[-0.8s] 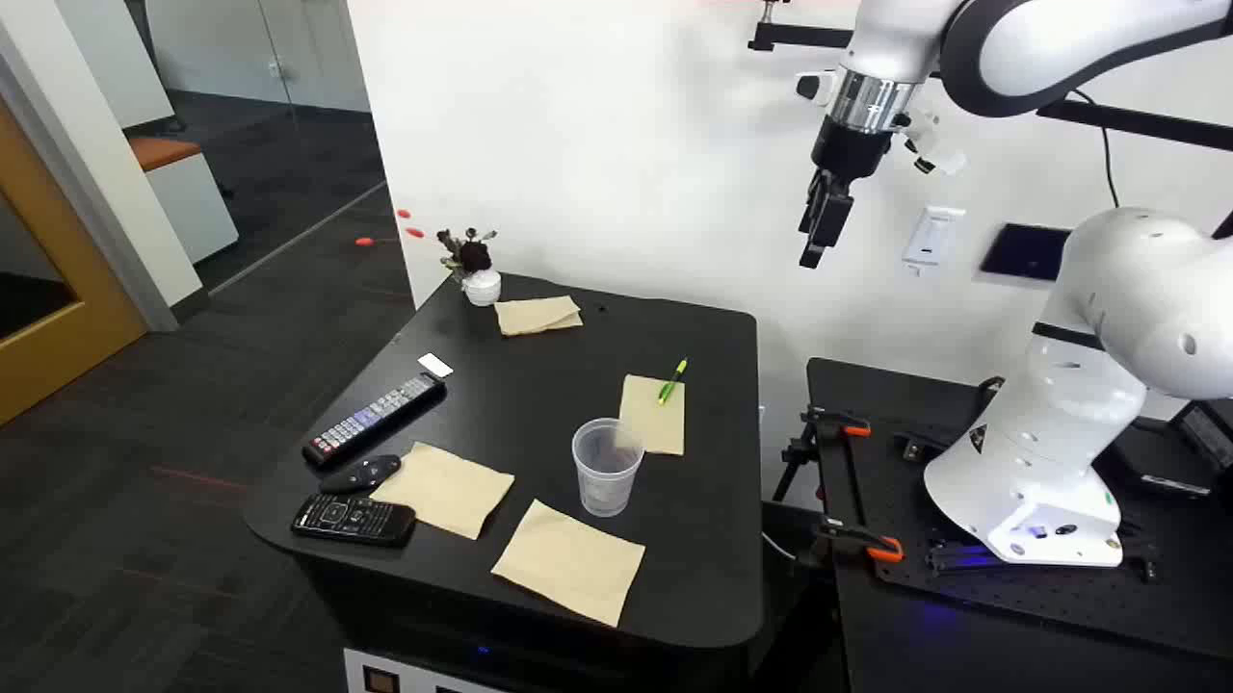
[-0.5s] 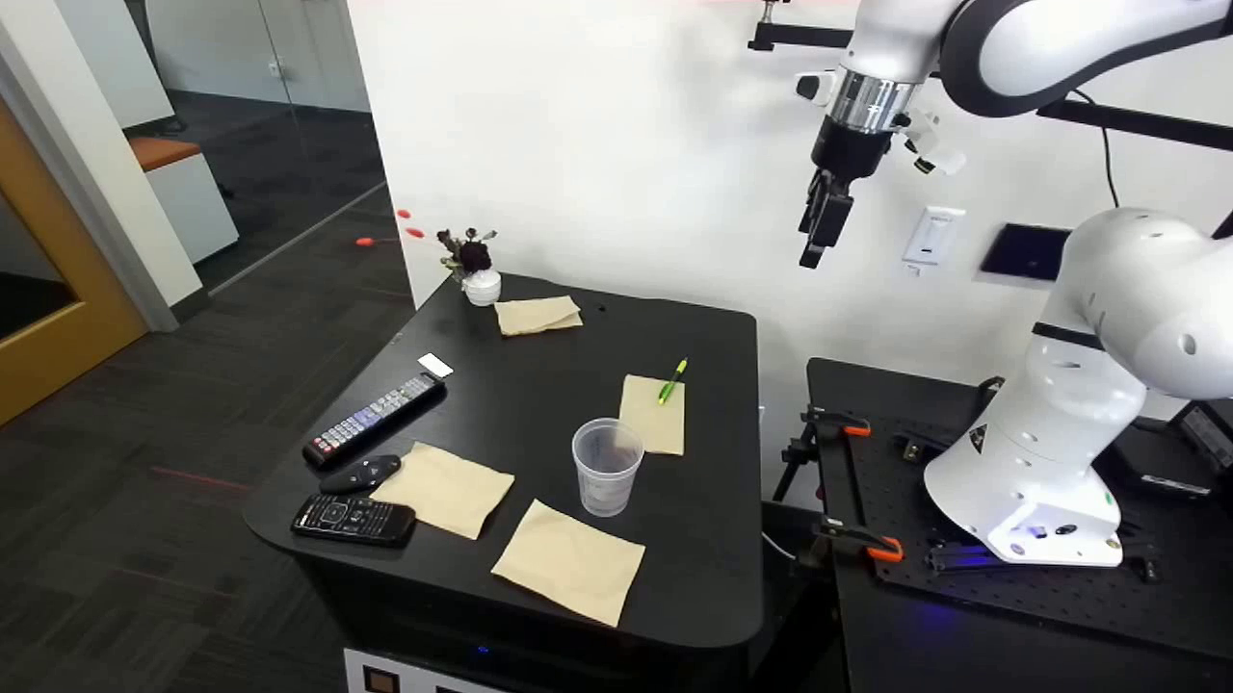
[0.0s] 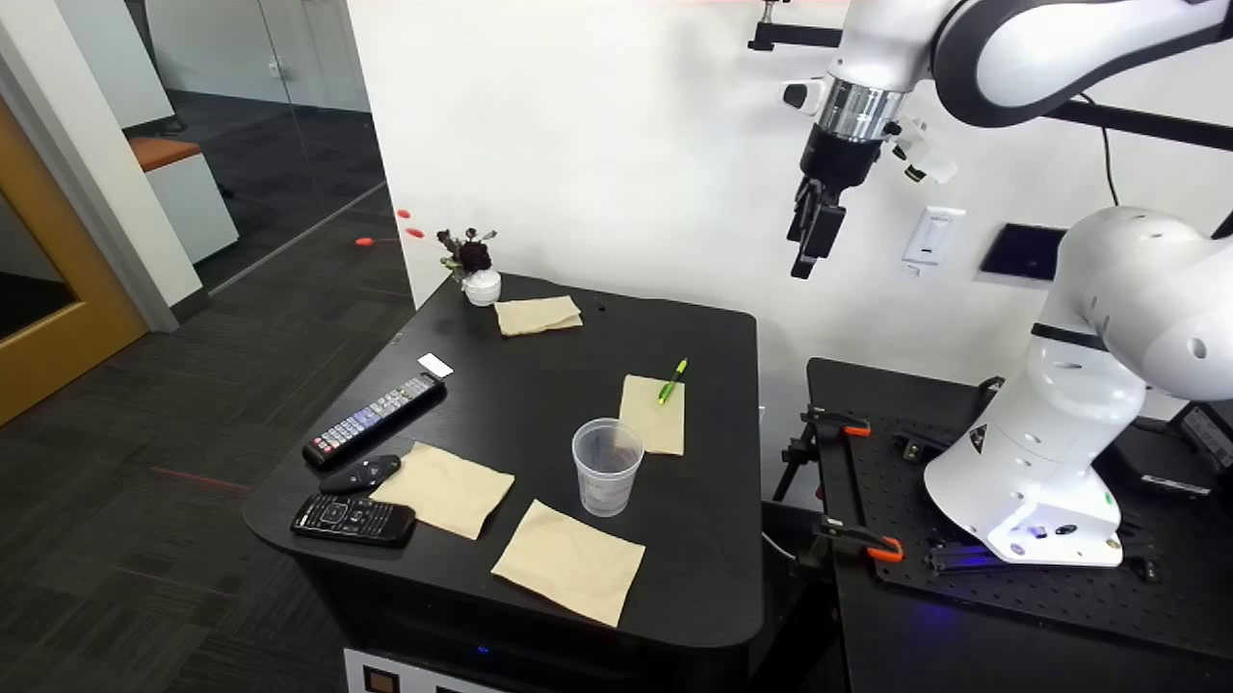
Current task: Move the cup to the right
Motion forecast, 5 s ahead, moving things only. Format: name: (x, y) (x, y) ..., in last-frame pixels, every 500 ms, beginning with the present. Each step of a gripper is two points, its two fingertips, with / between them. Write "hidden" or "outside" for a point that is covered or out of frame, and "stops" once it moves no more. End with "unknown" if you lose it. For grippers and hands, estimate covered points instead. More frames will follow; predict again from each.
clear plastic cup: (607, 466) (607, 466) (607, 466) (607, 466) (607, 466) (607, 466) (608, 465) (607, 458) (608, 431) (627, 372) (645, 313)
gripper: (791, 241)/(797, 275) (738, 280)/(747, 319) (694, 326)/(699, 370) (661, 361)/(656, 408) (641, 370)/(627, 417) (634, 384)/(618, 431) (622, 414)/(611, 443) (615, 434)/(614, 437) (614, 400)/(612, 402) (643, 298)/(641, 300) (677, 262)/(674, 263)

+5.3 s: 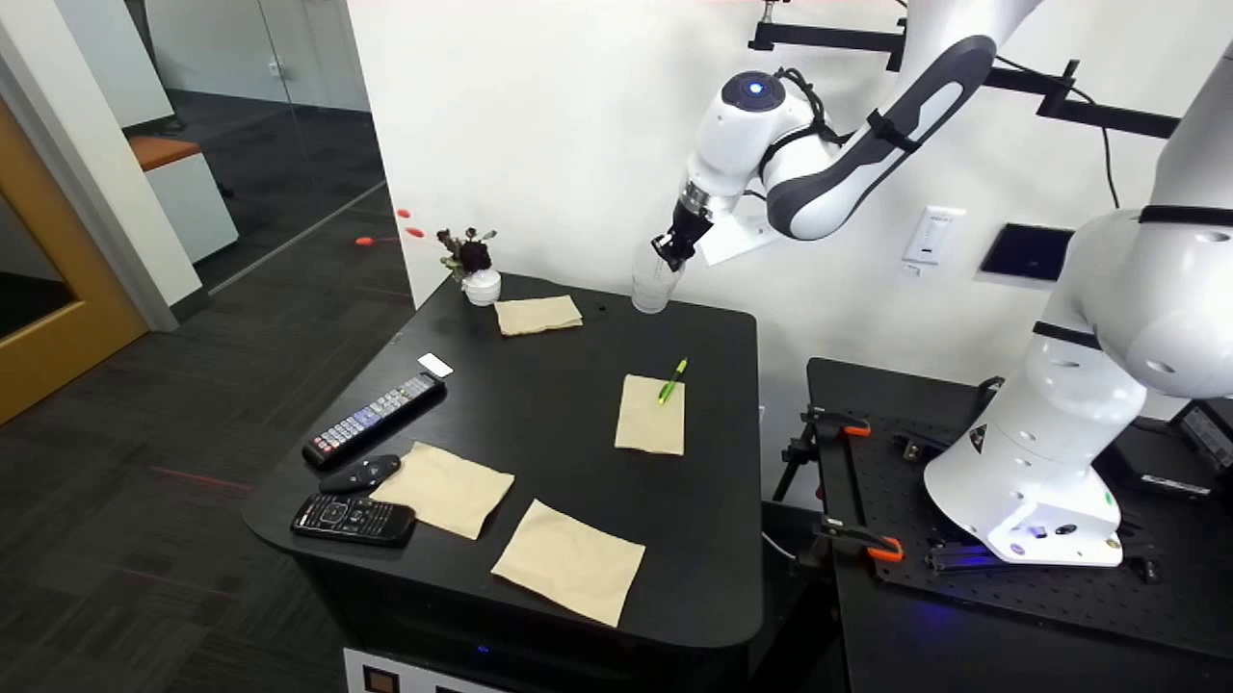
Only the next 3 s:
clear plastic cup: (655, 281) (649, 296) (645, 313) stops
gripper: (675, 266)/(672, 267) (669, 287)/(666, 288) (667, 307)/(665, 307) (667, 314)/(653, 315) (664, 289)/(626, 291) (655, 259)/(612, 264) (667, 261)/(625, 270)

